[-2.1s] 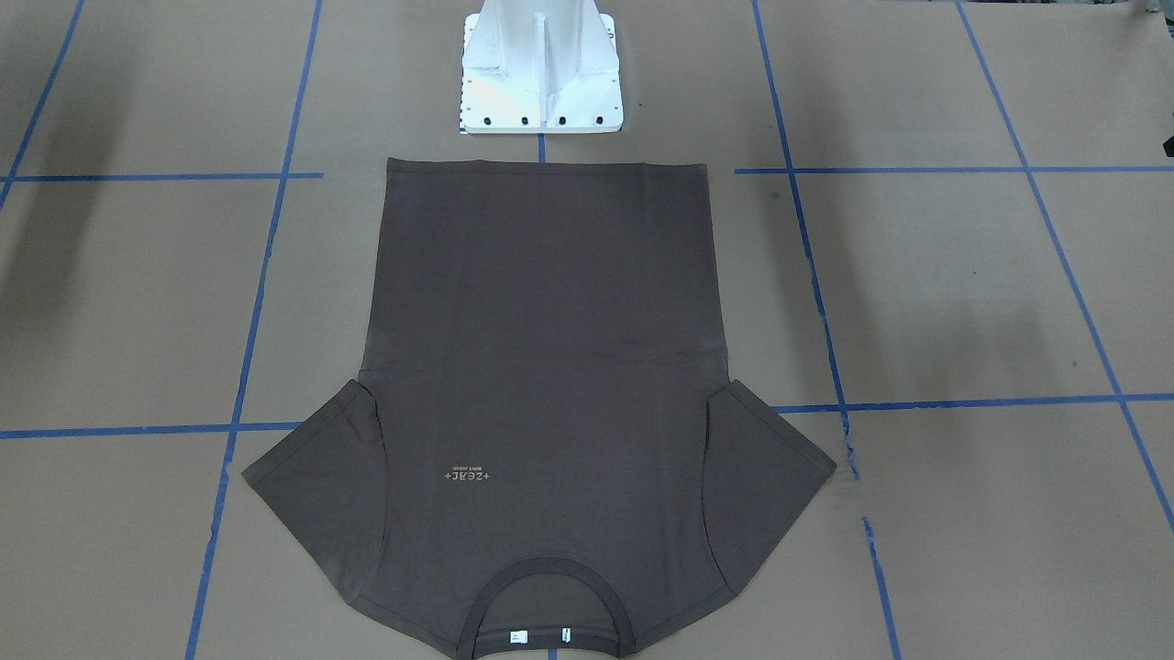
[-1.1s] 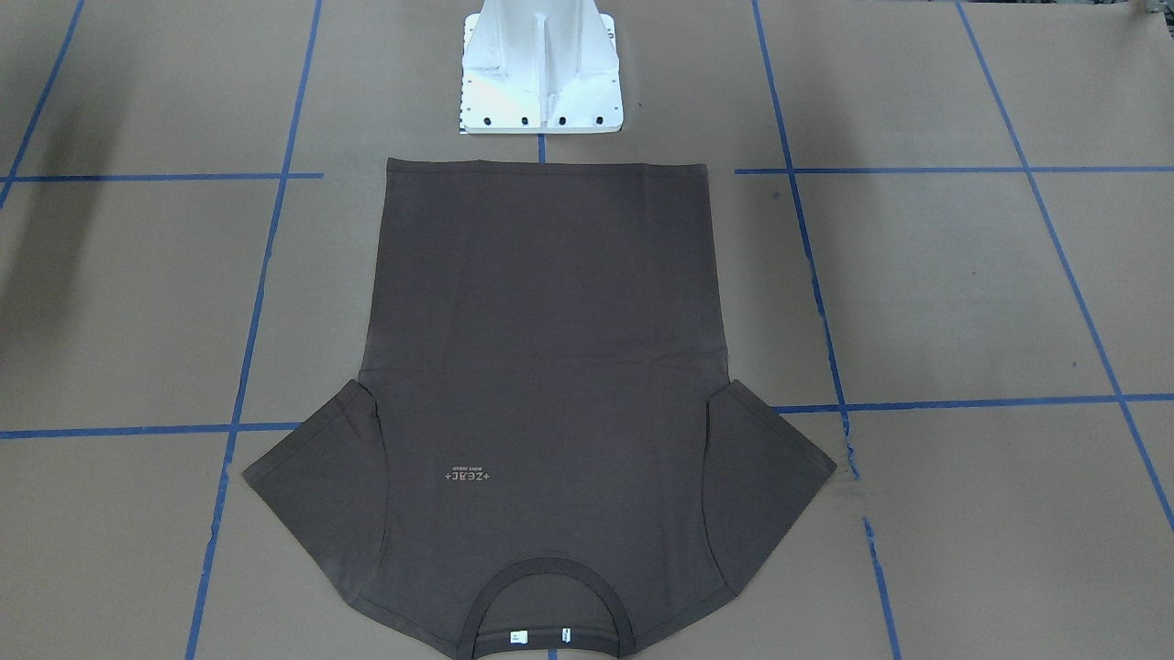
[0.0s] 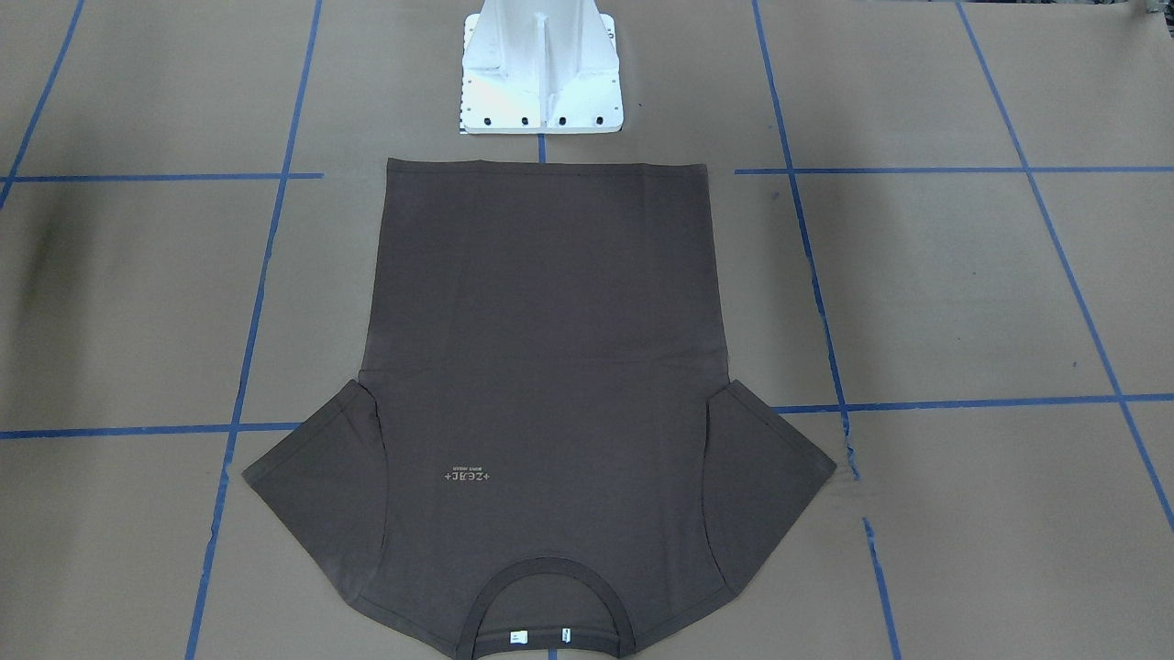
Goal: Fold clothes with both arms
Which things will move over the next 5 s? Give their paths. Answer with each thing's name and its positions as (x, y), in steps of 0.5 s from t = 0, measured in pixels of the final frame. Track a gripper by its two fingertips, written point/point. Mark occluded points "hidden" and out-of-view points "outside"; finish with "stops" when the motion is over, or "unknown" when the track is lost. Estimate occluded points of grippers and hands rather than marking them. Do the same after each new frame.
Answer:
robot's right gripper: outside (72, 461)/outside (243, 482)/(175, 487) (282, 494)/(228, 496) (290, 484)/(239, 486) (286, 482)/(236, 484) (281, 484)/(242, 485) (283, 487)/(281, 487) (377, 477)/(375, 476) (431, 481)/(429, 480) (456, 482)/(426, 480)

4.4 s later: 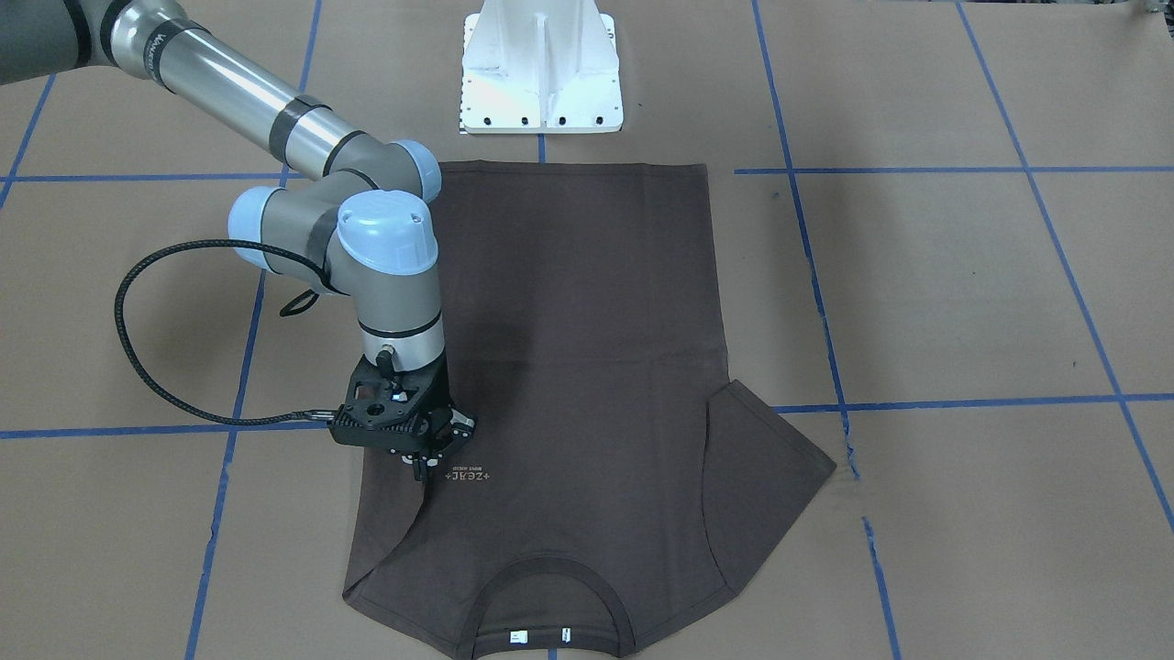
robot's left gripper: outside outside outside (1099, 401)/(1012, 357) (948, 459)/(880, 446) (867, 467)/(821, 467) (852, 479)/(814, 480) (844, 475)/(805, 476) (840, 471)/(801, 471) (822, 472)/(811, 472) (788, 476)/(787, 476)
robot's right gripper: (425, 479)/(424, 479) (454, 481)/(433, 480) (376, 467)/(295, 471) (96, 430)/outside outside outside stops

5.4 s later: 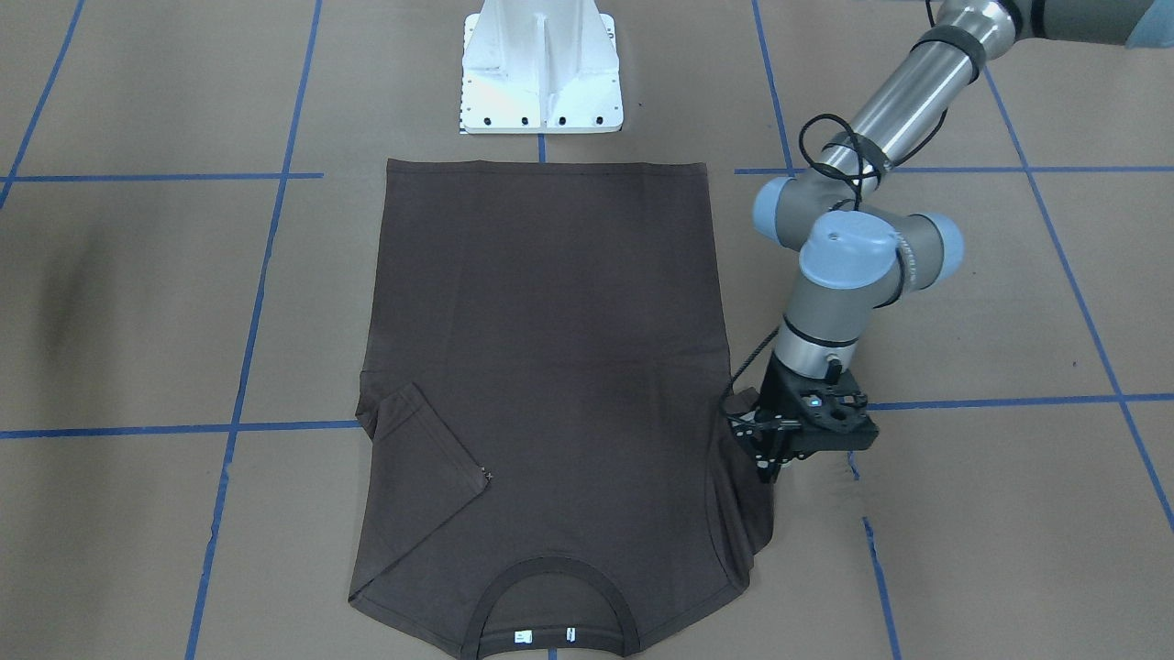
robot's left gripper: (734, 479)/(732, 479) (695, 475)/(692, 476) (706, 452)/(648, 449) (718, 371)/(647, 358) (704, 267)/(641, 249) (711, 199)/(656, 189) (713, 175)/(667, 175) (713, 179)/(675, 180) (711, 179)/(675, 180) (694, 180)/(687, 180) (688, 176)/(686, 176)
robot's right gripper: outside outside outside (153, 301)/(69, 314) (333, 207)/(267, 210) (401, 160)/(344, 162) (409, 151)/(353, 153) (407, 152)/(352, 154) (407, 152)/(352, 154) (407, 152)/(352, 154) (415, 153)/(368, 153)

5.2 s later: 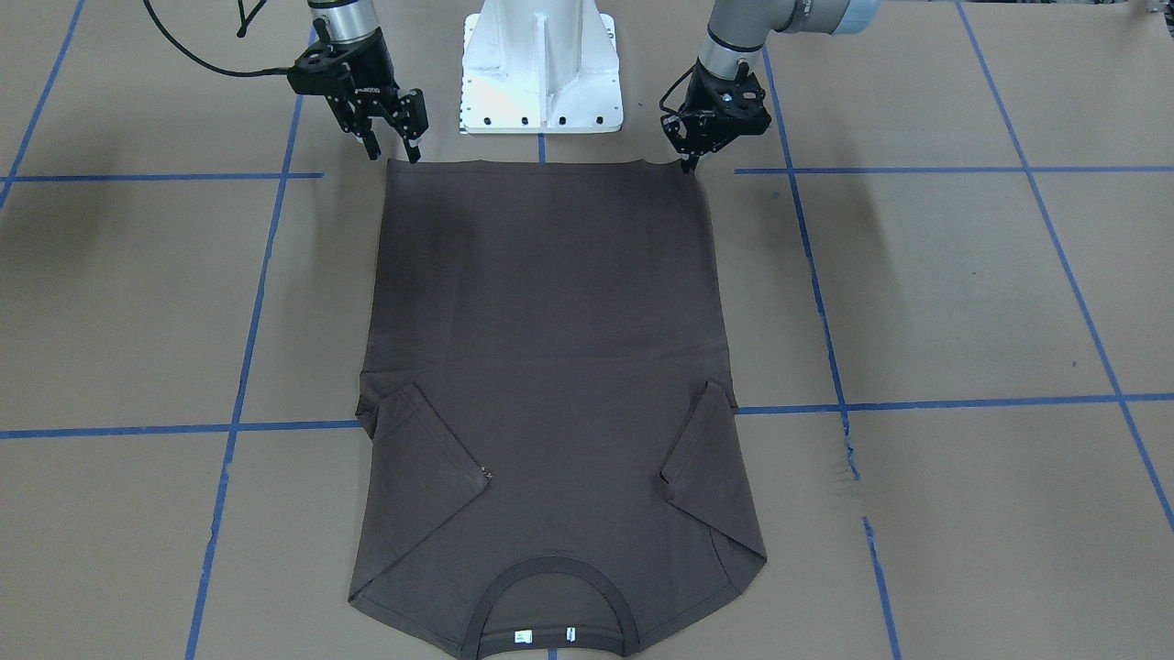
dark brown T-shirt: (550, 416) (550, 416) (550, 416) (550, 416) (550, 415) (550, 412) (550, 408) (552, 351) (553, 325) (554, 299) (565, 347)
robot's left gripper: (686, 174)/(685, 174) (685, 172)/(684, 172) (684, 171)/(683, 171) (684, 171)/(683, 171) (683, 170)/(682, 170) (683, 170)/(682, 170) (677, 164)/(676, 164) (666, 64)/(665, 64) (668, 15)/(667, 15) (718, 95)/(716, 95) (743, 185)/(741, 185)
robot's right gripper: (415, 165)/(377, 162) (411, 175)/(378, 171) (407, 174)/(384, 171) (404, 173)/(384, 171) (400, 173)/(376, 169) (397, 172)/(388, 171) (401, 167)/(400, 167) (377, 88)/(376, 87) (354, 51)/(353, 51) (344, 125)/(342, 125) (352, 245)/(350, 245)

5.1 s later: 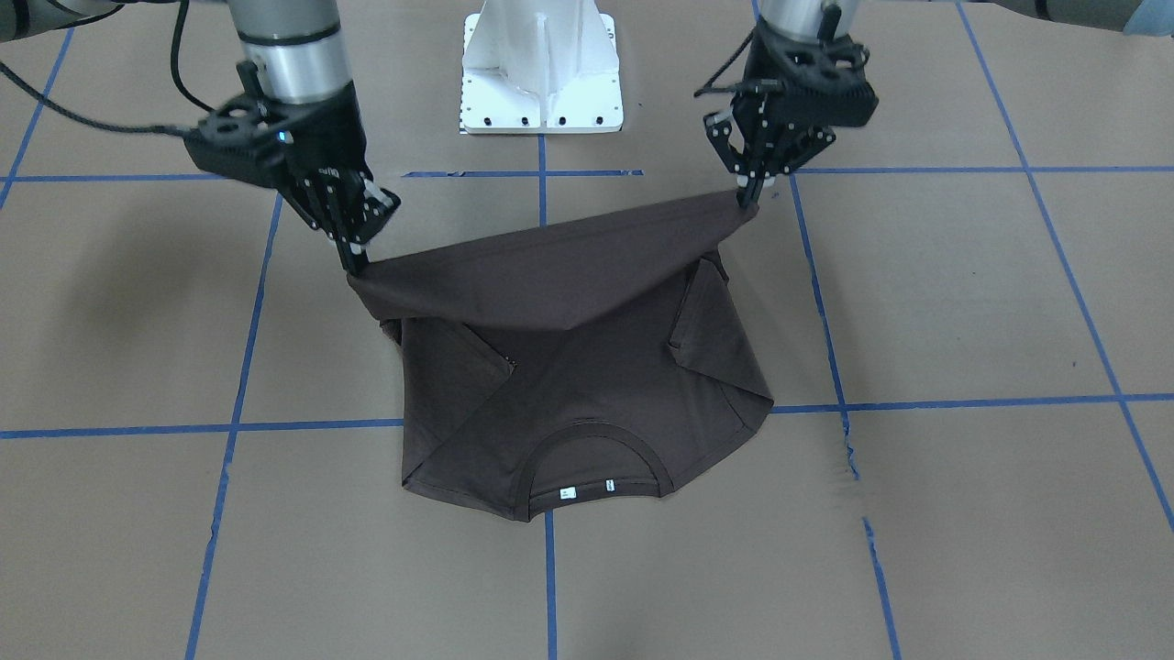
dark brown T-shirt: (567, 356) (569, 366) (572, 377) (574, 385) (574, 385) (574, 385) (583, 388) (595, 392) (616, 407) (656, 449) (681, 475)
robot's left gripper: (746, 205)/(744, 204) (764, 327)/(762, 327) (770, 408)/(768, 408) (793, 408)/(766, 406) (793, 314)/(731, 309) (740, 270)/(712, 271) (727, 263)/(709, 264) (723, 264)/(722, 264) (816, 351)/(815, 351) (874, 531)/(873, 531) (897, 595)/(884, 595)
robot's right gripper: (357, 266)/(356, 266) (393, 380)/(392, 380) (385, 458)/(383, 458) (395, 464)/(371, 458) (411, 428)/(342, 420) (411, 417)/(338, 410) (411, 417)/(337, 409) (407, 417)/(334, 409) (409, 416)/(335, 408) (414, 412)/(341, 404) (437, 396)/(365, 390)

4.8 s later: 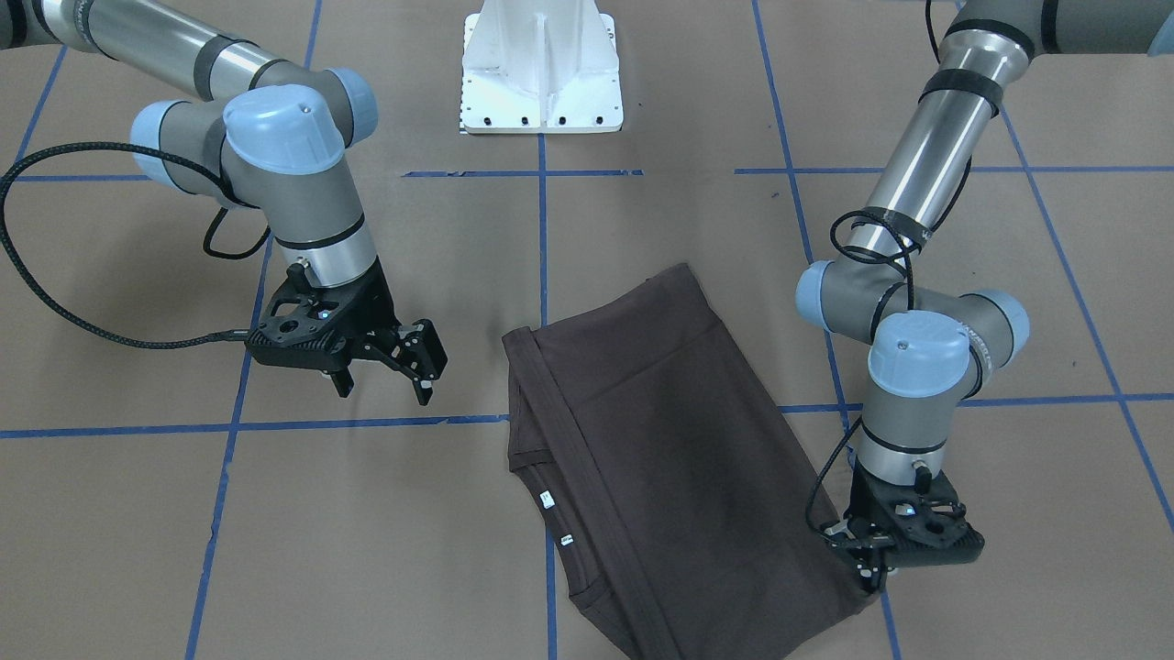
dark brown T-shirt: (681, 475) (681, 475) (682, 475) (682, 475) (682, 475) (682, 475) (674, 472) (632, 456) (570, 407) (537, 381) (537, 381)
robot's left gripper: (876, 586)/(872, 587) (936, 589)/(883, 585) (957, 569)/(873, 560) (956, 567)/(872, 557) (955, 558)/(871, 548) (954, 557)/(871, 546) (954, 557)/(871, 546) (949, 555)/(867, 544) stops
robot's right gripper: (425, 402)/(352, 395) (484, 403)/(413, 393) (561, 429)/(506, 416) (554, 448)/(509, 439) (544, 440)/(505, 433) (541, 433)/(508, 426) (528, 428)/(526, 428) (481, 385)/(480, 385) (444, 295)/(443, 295) (436, 276)/(420, 276) (470, 228)/(411, 231)

